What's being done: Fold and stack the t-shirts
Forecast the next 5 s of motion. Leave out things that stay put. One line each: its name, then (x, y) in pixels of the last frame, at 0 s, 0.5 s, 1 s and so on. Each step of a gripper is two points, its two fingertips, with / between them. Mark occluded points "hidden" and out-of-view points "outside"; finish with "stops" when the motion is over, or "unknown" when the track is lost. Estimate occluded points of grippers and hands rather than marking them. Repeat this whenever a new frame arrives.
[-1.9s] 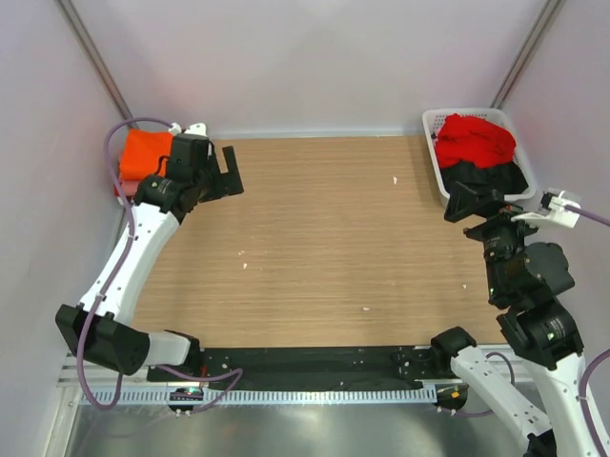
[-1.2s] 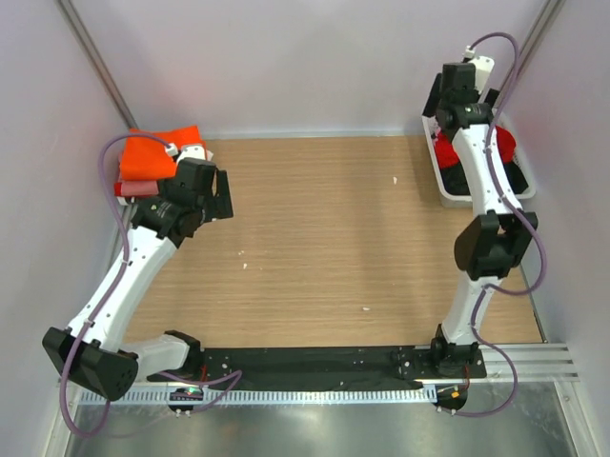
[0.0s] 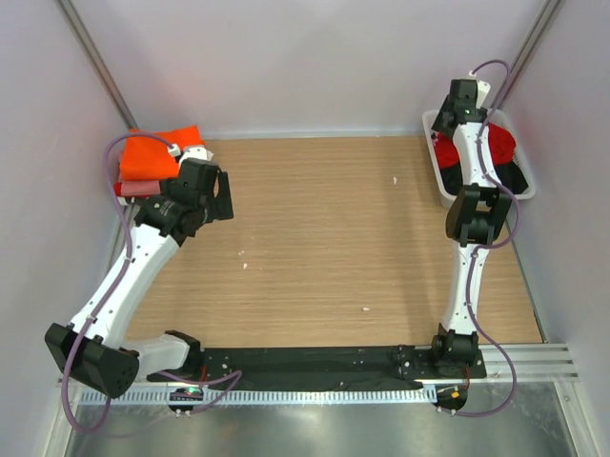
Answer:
red t-shirt: (474, 142) (474, 142) (472, 140) (404, 132) (381, 195) (378, 215) (378, 215) (380, 214) (381, 213) (381, 212) (354, 226)
robot's left gripper: (185, 212)/(222, 207) (185, 212)/(222, 207) (185, 213)/(223, 208) (182, 213)/(220, 208) (182, 214)/(220, 209) (188, 215)/(225, 211) (188, 215)/(226, 211) (204, 219)/(240, 215) (271, 216)/(298, 207) (305, 189)/(311, 186) (270, 176)/(271, 176)
robot's right gripper: (441, 129)/(461, 137) (445, 133)/(451, 135) (441, 116)/(442, 116) (424, 57)/(425, 57) (402, 211)/(437, 220) (368, 237)/(399, 246) (342, 280)/(369, 280) (357, 277)/(358, 277) (392, 265)/(392, 265) (395, 269)/(395, 269) (414, 251)/(414, 251)

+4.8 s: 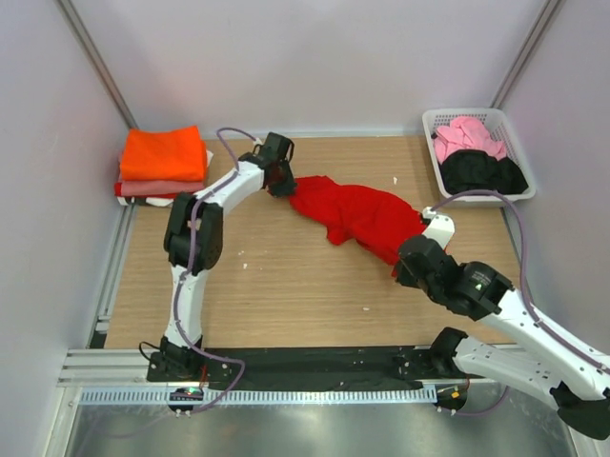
red t-shirt: (369, 216) (321, 247) (293, 262) stops
robot's left gripper: (292, 193)/(293, 193) (232, 152)/(247, 149) (213, 226)/(246, 219) (233, 249)/(252, 242) (235, 254)/(258, 246) (227, 258)/(251, 249) (238, 257)/(247, 253) (232, 259)/(253, 251) (237, 255)/(254, 249) (246, 254)/(246, 254) (228, 215)/(229, 215)
robot's right gripper: (398, 265)/(399, 265) (429, 244)/(430, 244) (417, 255)/(417, 255) (412, 253)/(413, 253) (412, 253)/(413, 253) (411, 253)/(412, 253) (411, 253)/(412, 253) (410, 254)/(411, 254) stops

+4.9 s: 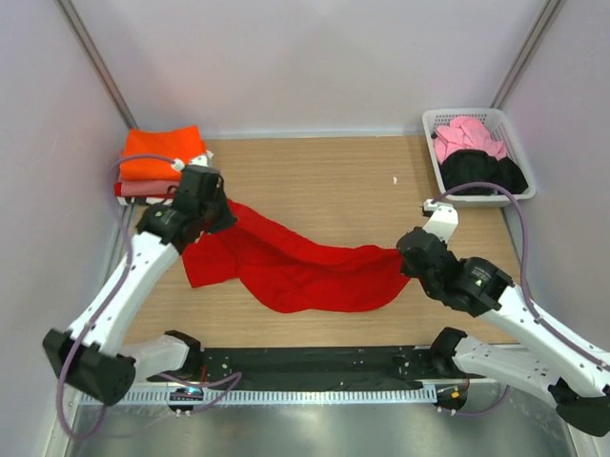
red t-shirt: (289, 264) (293, 264) (293, 264) (293, 264) (294, 264) (294, 264) (295, 264) (296, 263) (294, 258) (293, 254) (312, 284)
robot's left gripper: (233, 218)/(234, 218) (233, 196)/(233, 196) (234, 223)/(260, 218) (213, 282)/(233, 274) (217, 272)/(237, 262) (218, 275)/(236, 264) (231, 276)/(241, 271) (238, 259)/(239, 259) (192, 199)/(192, 199) (75, 218)/(75, 218) (120, 123)/(121, 123)
robot's right gripper: (407, 253)/(407, 253) (413, 239)/(413, 239) (413, 240)/(413, 240) (407, 246)/(407, 246) (405, 246)/(406, 246) (405, 245)/(406, 245) (406, 246)/(407, 247) (407, 246)/(408, 246) (407, 213)/(407, 213) (541, 218)/(542, 218) (515, 155)/(515, 155)

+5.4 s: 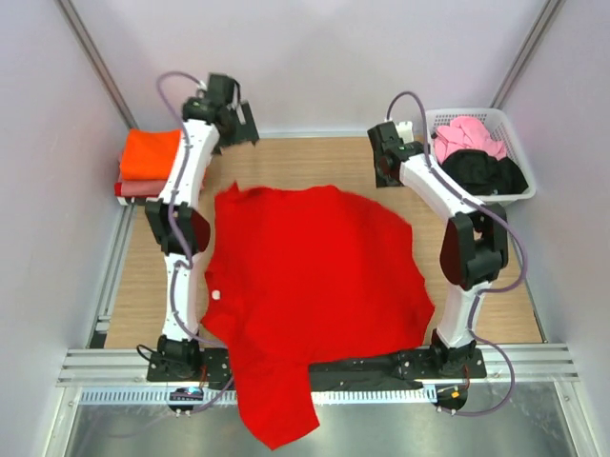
robot's left gripper: (224, 153)/(255, 143) (211, 173)/(242, 162) (226, 217)/(244, 210) (230, 217)/(243, 211) (230, 217)/(243, 210) (225, 222)/(241, 215) (228, 219)/(241, 213) (231, 214)/(242, 209) (231, 220)/(240, 216) (237, 218)/(237, 218) (236, 185)/(236, 185)
robot's right gripper: (393, 182)/(425, 180) (385, 198)/(420, 201) (377, 229)/(411, 232) (378, 232)/(411, 235) (377, 232)/(411, 235) (377, 232)/(410, 235) stops

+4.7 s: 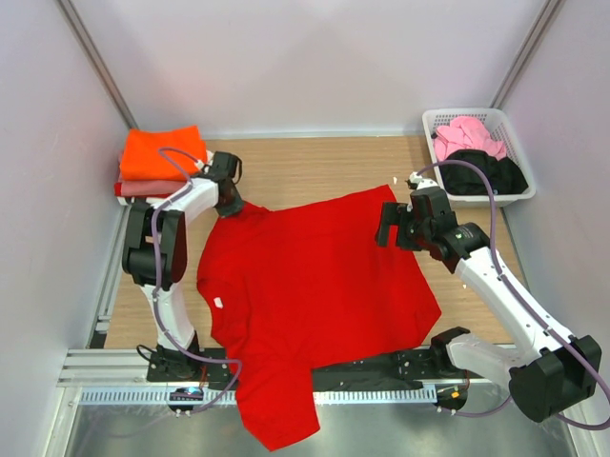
red t-shirt: (311, 294) (308, 287) (304, 281) (304, 281) (304, 278) (309, 249) (312, 239) (314, 238) stops
robot's left gripper: (236, 214)/(236, 214) (242, 164)/(243, 164) (249, 170)/(269, 161) (216, 182)/(241, 170) (224, 227)/(246, 220) (236, 194)/(256, 187) (243, 183)/(265, 175) (220, 190)/(247, 181) (208, 261)/(243, 257) stops
robot's right gripper: (376, 237)/(409, 240) (376, 237)/(409, 239) (375, 240)/(408, 242) (342, 218)/(373, 220) (333, 212)/(362, 211) (351, 183)/(379, 186) (357, 176)/(384, 179) (376, 186)/(407, 190) (401, 252)/(428, 261) (406, 262)/(422, 267) (413, 263)/(422, 267)

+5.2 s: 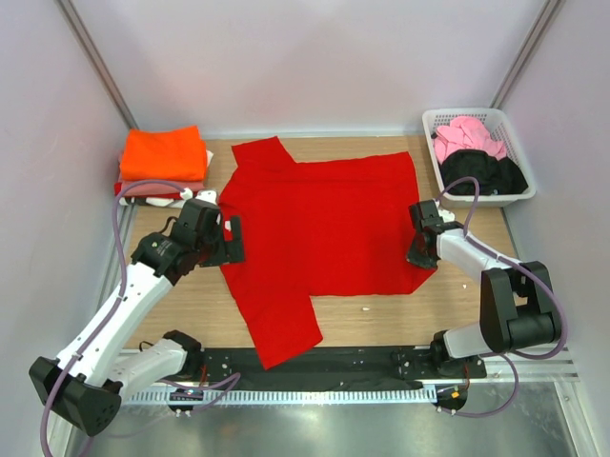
red t-shirt: (316, 236) (316, 235) (315, 236) (315, 236) (315, 236) (315, 236) (315, 236) (316, 235) (316, 230) (317, 224) (321, 214)
robot's left gripper: (207, 256)/(243, 252) (208, 258)/(243, 254) (230, 312)/(262, 305) (252, 346)/(276, 344) (264, 357)/(286, 355) (248, 357)/(274, 355) (255, 361)/(272, 360) (272, 358)/(272, 358) (272, 311)/(273, 311) (259, 251)/(260, 251) (265, 204)/(265, 204)
robot's right gripper: (416, 264)/(418, 265) (424, 251)/(424, 251) (421, 257)/(421, 257) (417, 258)/(417, 258) (417, 258)/(417, 258) (417, 258)/(417, 258) (417, 258)/(417, 258) (417, 258)/(417, 258) (423, 259)/(424, 259) (427, 250)/(427, 250) (429, 235)/(429, 235)

